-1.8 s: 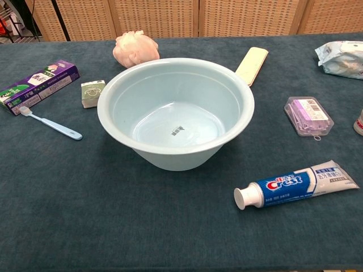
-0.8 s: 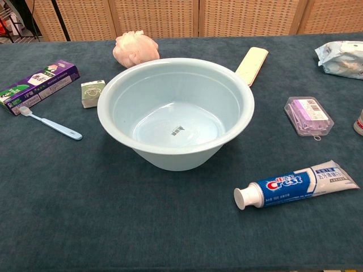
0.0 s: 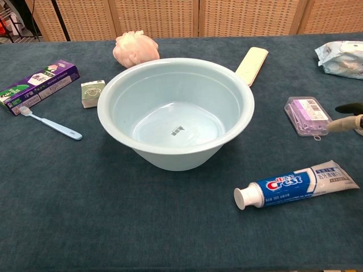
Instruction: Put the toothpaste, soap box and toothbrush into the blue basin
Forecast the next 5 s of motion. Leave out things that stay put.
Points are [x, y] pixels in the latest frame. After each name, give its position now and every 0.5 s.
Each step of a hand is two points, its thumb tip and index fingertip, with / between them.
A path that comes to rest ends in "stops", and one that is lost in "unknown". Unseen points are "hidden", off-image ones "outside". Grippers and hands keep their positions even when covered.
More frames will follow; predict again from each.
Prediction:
blue and white toothpaste tube: [297, 185] [297, 185] [297, 185] [297, 185] [296, 187] [295, 190] [299, 183] [303, 164] [305, 130] [299, 98] [265, 82]
right robot hand: [362, 199]/[327, 128] [347, 207]/[298, 134] [327, 214]/[283, 149] [308, 219]/[267, 160] [295, 216]/[266, 168] [289, 209]/[278, 181] [292, 198]/[288, 174] [300, 178]/[298, 154] [305, 144]/[306, 118] [298, 111]/[304, 83] [267, 98]/[272, 67]

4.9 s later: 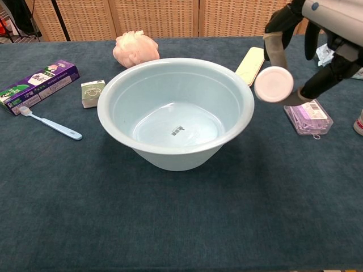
blue and white toothpaste tube: [275, 86] [227, 70] [198, 86] [188, 106] [180, 131] stops
left robot hand: outside outside outside outside outside outside outside outside outside [11, 93]/[31, 51] [63, 103]/[81, 63]
right robot hand: [276, 101]/[281, 70] [231, 87]/[237, 56] [205, 101]/[209, 74] [203, 113]/[195, 80] [230, 100]/[202, 46] [276, 83]/[251, 31] outside outside outside outside outside

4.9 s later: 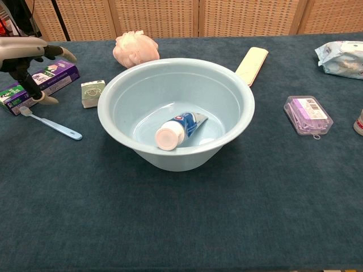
small green soap box: [93, 94] [93, 94] [92, 96] [89, 99] [88, 87] [95, 54] [150, 44] [168, 73] [159, 120] stops
left robot hand: [57, 102]/[75, 61] [88, 108]/[103, 71] [93, 113]/[105, 85] [91, 111]/[102, 92] [93, 97]/[101, 79] [101, 63]/[107, 43] [156, 58]/[166, 31] [172, 80]/[187, 46] [159, 103]/[181, 56] [111, 87]/[136, 47] [44, 86]/[66, 64]

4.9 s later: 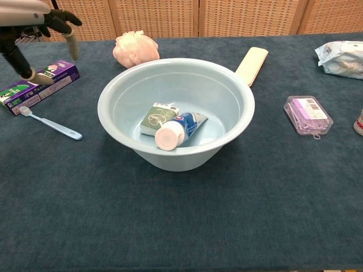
light blue toothbrush: [52, 124] [52, 124] [52, 124] [52, 124] [52, 124] [52, 124] [52, 124] [50, 126] [50, 126] [54, 114] [56, 91]
left robot hand: [52, 82]/[75, 58] [11, 101]/[30, 87] [22, 112]/[30, 105] [28, 119]/[36, 110] [35, 121]/[42, 112] [36, 124]/[43, 117] [40, 125]/[46, 117] [40, 126]/[44, 120] [40, 126]/[44, 120] [44, 114]/[47, 108] [45, 91]/[48, 85]

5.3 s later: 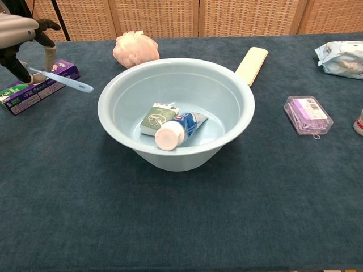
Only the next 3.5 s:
light blue toothbrush: [56, 78] [64, 57] [116, 46] [170, 68] [184, 108] stops
left robot hand: [45, 77]/[48, 71] [52, 56]/[54, 50] [103, 46]/[105, 40] [152, 61]/[157, 48] [146, 72]/[164, 31] [83, 65]/[105, 14] outside outside

